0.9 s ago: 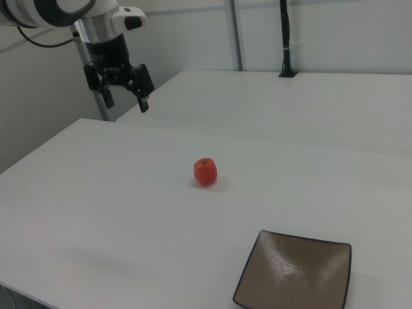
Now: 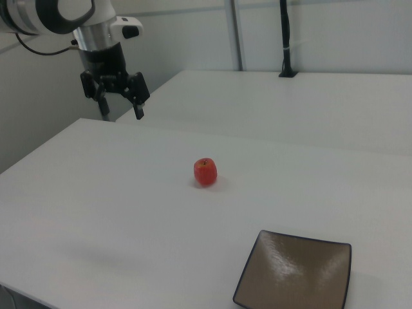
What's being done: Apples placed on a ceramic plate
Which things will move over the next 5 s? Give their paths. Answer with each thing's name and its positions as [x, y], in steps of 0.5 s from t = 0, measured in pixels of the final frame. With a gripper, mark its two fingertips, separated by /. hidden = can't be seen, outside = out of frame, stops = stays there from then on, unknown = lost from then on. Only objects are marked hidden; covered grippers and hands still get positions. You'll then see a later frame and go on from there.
red apple: [205, 172] [205, 172] [205, 172] [205, 172] [205, 172] [205, 172] [205, 172] [205, 166] [199, 141] [186, 118] [173, 113]
gripper: [140, 118]/[109, 114] [158, 116]/[129, 114] [191, 120]/[164, 119] [206, 139]/[181, 138] [213, 156]/[188, 154] [217, 168]/[193, 168] [217, 174]/[198, 174] [217, 173]/[198, 174] [214, 142]/[194, 143] [194, 114]/[173, 115] [188, 116]/[165, 115]

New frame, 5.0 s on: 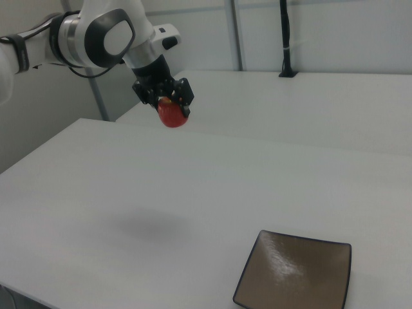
red apple: [173, 111] [205, 152] [237, 193] [267, 234] [282, 257] [285, 262] [288, 266] stops
gripper: [187, 115]/[165, 115] [221, 139]/[195, 138] [253, 188]/[223, 187] [289, 244]/[258, 240] [303, 264]/[272, 260] [306, 268]/[275, 264] [309, 266]/[270, 259] [311, 250]/[272, 242] [276, 175]/[239, 166] [196, 106]/[167, 93] [138, 111]/[112, 101]

